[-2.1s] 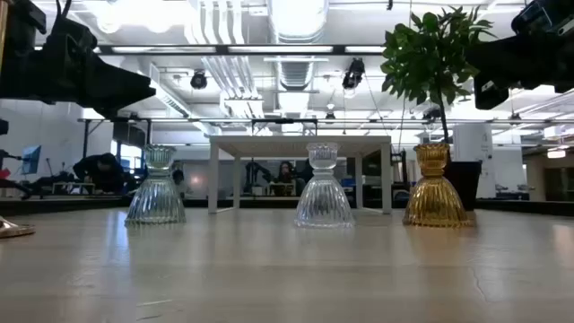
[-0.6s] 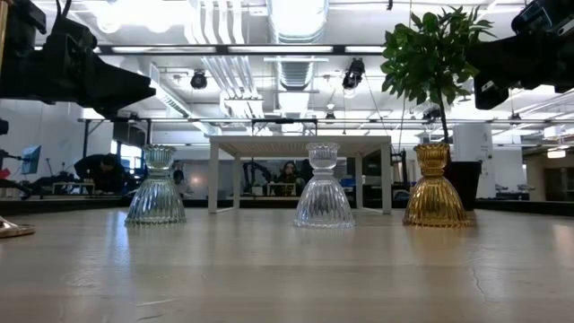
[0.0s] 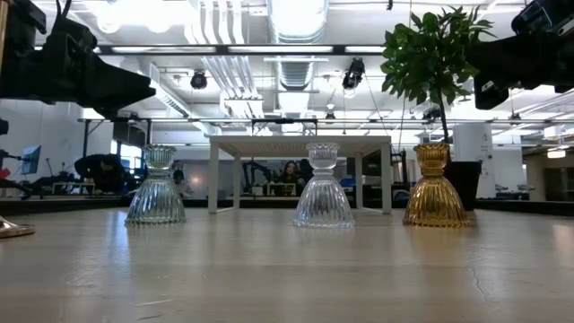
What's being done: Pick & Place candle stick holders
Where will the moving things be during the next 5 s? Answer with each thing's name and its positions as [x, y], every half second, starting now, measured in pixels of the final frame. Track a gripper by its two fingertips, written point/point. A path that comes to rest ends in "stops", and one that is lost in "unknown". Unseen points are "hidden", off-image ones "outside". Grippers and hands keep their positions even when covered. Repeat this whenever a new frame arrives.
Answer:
robot's left gripper: [157, 97]/[152, 88] [157, 97]/[152, 88] [157, 97]/[152, 88] [157, 97]/[152, 88] [157, 97]/[152, 88] [157, 93]/[153, 78] [142, 105]/[134, 86] [114, 127]/[104, 103] [107, 119]/[92, 99] [98, 85]/[84, 58] [162, 86]/[160, 75]
robot's right gripper: [462, 54]/[461, 54] [462, 54]/[461, 54] [459, 20]/[458, 21] outside [424, 32]/[424, 32] stops

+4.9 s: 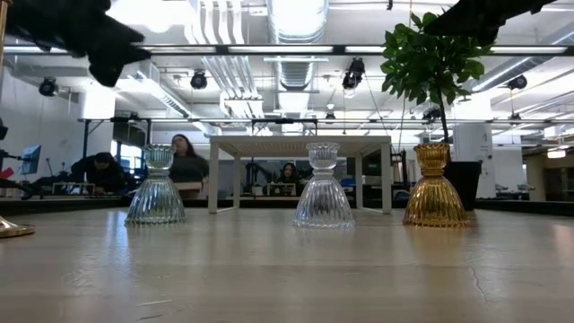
robot's left gripper: [159, 69]/[153, 55] [173, 115]/[176, 107] [179, 98]/[178, 89] [164, 110]/[155, 100] [133, 83]/[112, 72] [96, 76]/[67, 62] [113, 121]/[91, 106] [157, 111]/[151, 101] [164, 1]/outside outside outside

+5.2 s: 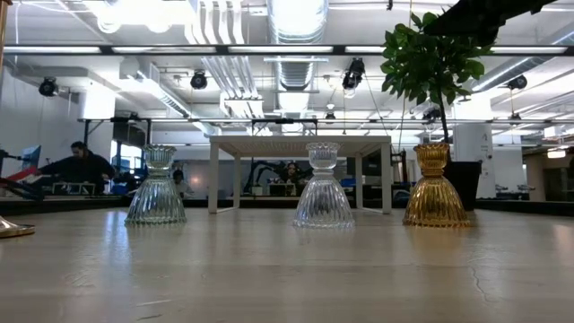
tall gold candlestick holder: [3, 117] [3, 117] [3, 117] [3, 117] [3, 117] [3, 117] [3, 117] [4, 117] [20, 108] [47, 77] [97, 54]
robot's left gripper: outside outside outside outside outside [12, 13]/outside [30, 17]/outside [20, 16]/outside [30, 17]/outside outside outside

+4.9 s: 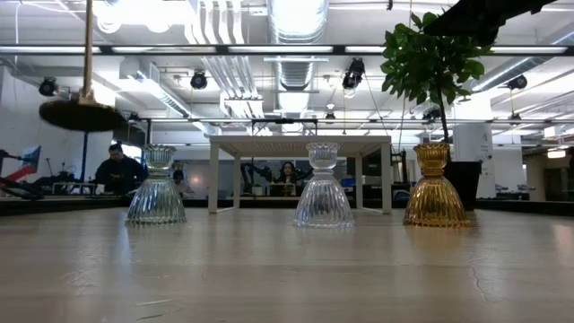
tall gold candlestick holder: [88, 56] [132, 46] [156, 45] [201, 46] [239, 43] [240, 45] [247, 49] [266, 31] [285, 13] [284, 9] [277, 9]
robot's right gripper: [424, 32]/[424, 33] [423, 32]/[424, 33] [400, 0]/[400, 1] [319, 3]/[319, 4] outside outside outside outside outside outside outside

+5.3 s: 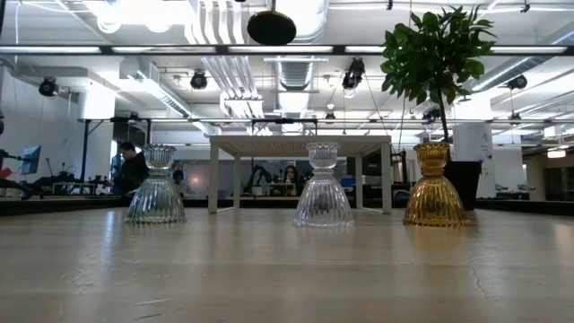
tall gold candlestick holder: [274, 9] [282, 12] [283, 14] [274, 28] [269, 48] [263, 66] [255, 81] [250, 89] [251, 93] [251, 94] [258, 89]
robot's left gripper: outside outside outside outside [263, 29]/[264, 29] [266, 59]/[266, 58] [255, 73]/[256, 72] [250, 84]/[250, 84] [252, 91]/[253, 91] [254, 94]/[254, 93] [256, 89]/[256, 89]
robot's right gripper: outside outside outside outside outside outside/[379, 4] [406, 7]/[416, 26] stops

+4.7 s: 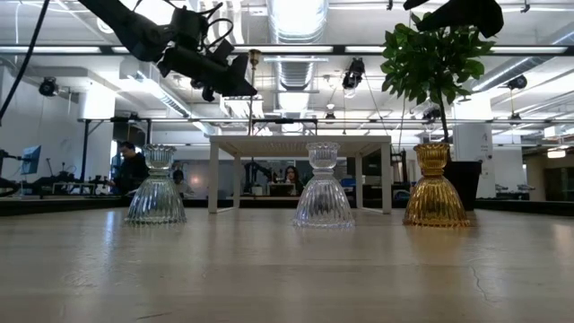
tall gold candlestick holder: [251, 94] [262, 86] [256, 93] stops
robot's left gripper: [254, 93]/[255, 93] [263, 79]/[264, 79] [258, 89]/[259, 89] [256, 96]/[256, 95] [253, 103]/[255, 101] [249, 102]/[254, 99] [246, 101]/[254, 96] [218, 76]/[225, 68] [156, 20]/[158, 4] [103, 41]/[103, 18] outside
robot's right gripper: [405, 9]/[415, 28] [405, 9]/[415, 27] [404, 7]/[414, 25] [404, 6]/[414, 25] [404, 6]/[414, 25] [404, 6]/[414, 25] [404, 6]/[414, 25] [404, 6]/[414, 25] [402, 12]/[412, 29] [401, 14]/[411, 30] [398, 21]/[410, 35]

